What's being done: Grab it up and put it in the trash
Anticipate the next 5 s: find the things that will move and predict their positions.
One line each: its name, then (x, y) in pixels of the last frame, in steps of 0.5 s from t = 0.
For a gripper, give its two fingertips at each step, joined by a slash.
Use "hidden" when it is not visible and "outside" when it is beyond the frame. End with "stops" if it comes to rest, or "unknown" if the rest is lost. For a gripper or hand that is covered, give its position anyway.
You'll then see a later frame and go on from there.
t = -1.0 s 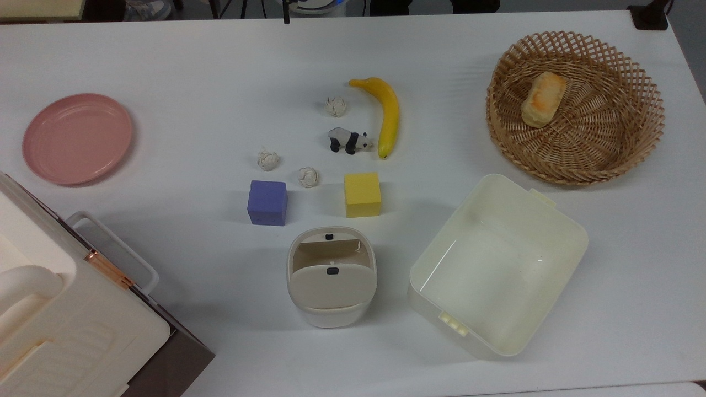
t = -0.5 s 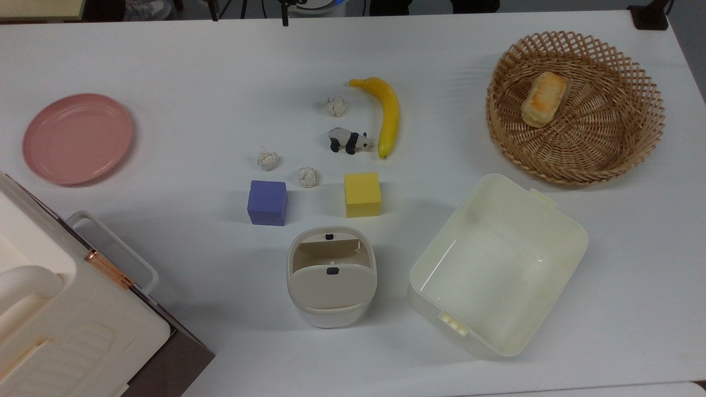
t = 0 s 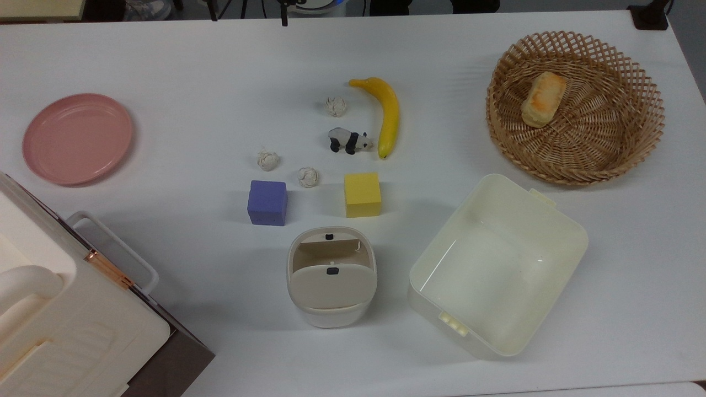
black two-finger gripper: (214, 20)/(285, 25) (215, 21)/(286, 25) (216, 21)/(287, 26) (218, 23)/(288, 27) (219, 26)/(289, 30) (226, 38)/(294, 42) (242, 87)/(304, 89) (255, 139)/(310, 140) (267, 168)/(316, 167) (279, 178)/(318, 178) (294, 183)/(320, 183)

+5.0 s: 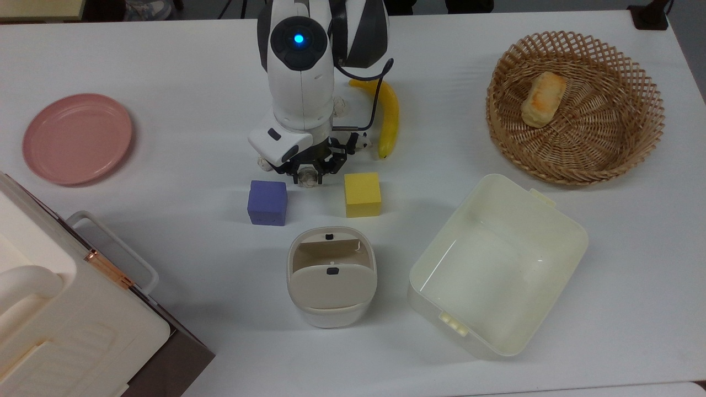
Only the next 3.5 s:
crumpled white paper ball: (308, 176) (305, 175) (299, 183) (318, 223) (324, 251) hidden hidden hidden
black two-finger gripper: (296, 183)/(320, 183) (297, 183)/(314, 183) (290, 190)/(309, 190) (305, 225)/(331, 225) (305, 242)/(350, 240) (292, 218)/(362, 216) (278, 137)/(348, 137) (269, 75)/(338, 77)

